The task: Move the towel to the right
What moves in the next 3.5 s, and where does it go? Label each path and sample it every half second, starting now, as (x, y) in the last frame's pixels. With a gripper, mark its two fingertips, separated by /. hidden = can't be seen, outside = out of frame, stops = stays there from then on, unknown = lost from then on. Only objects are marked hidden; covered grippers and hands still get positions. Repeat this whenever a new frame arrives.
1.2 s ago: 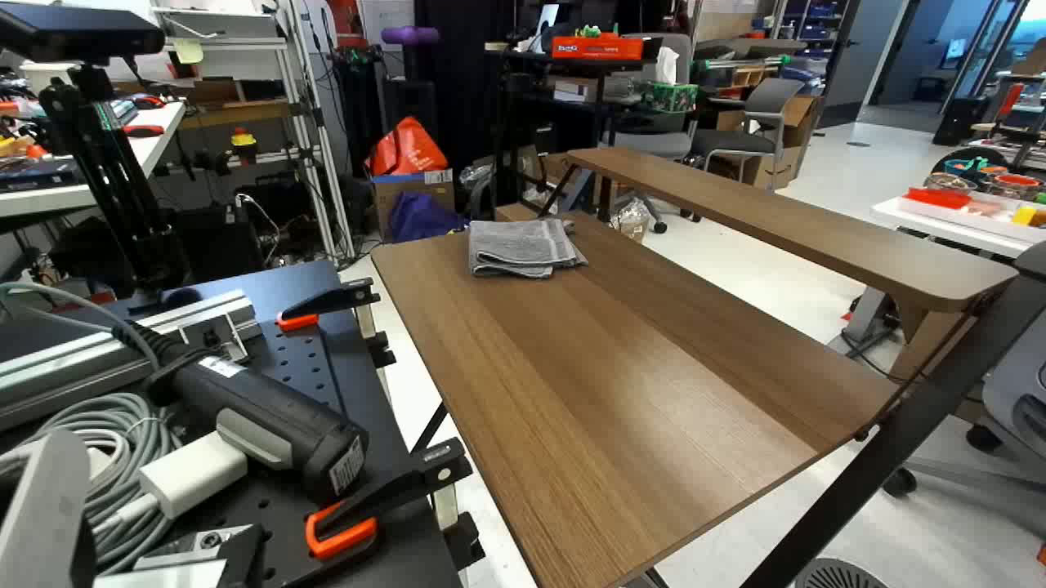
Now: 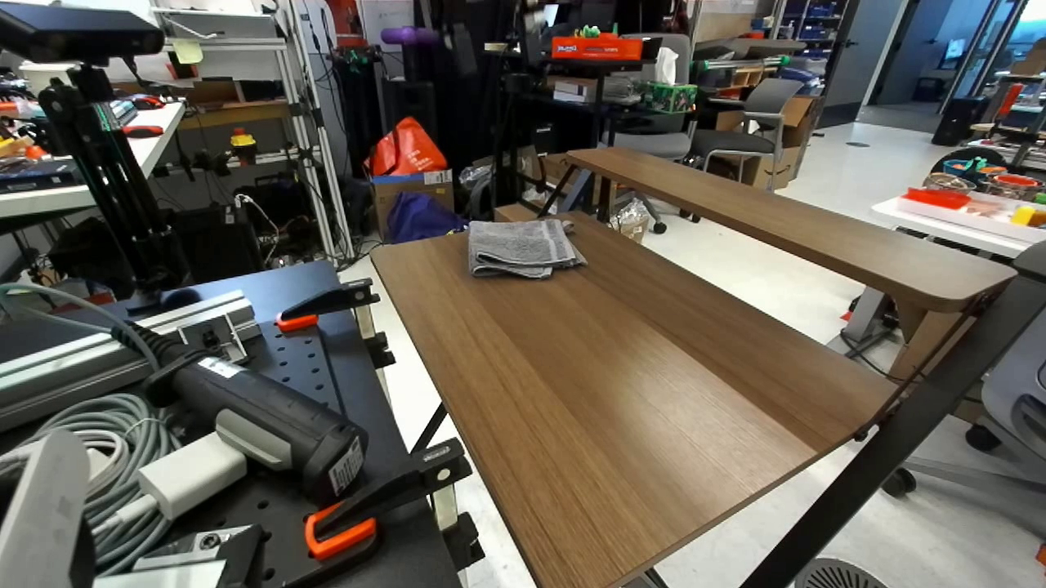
folded gray towel: (523, 247) (523, 247) (523, 247) (524, 247) (530, 251) (548, 262) (573, 281) (605, 312)
gripper: (534, 63)/(473, 72) (524, 184)/(472, 178) (531, 218)/(485, 210) (539, 241)/(495, 233) (545, 255)/(501, 246) (562, 264)/(516, 256) (588, 287)/(541, 272) (623, 333)/(577, 302)

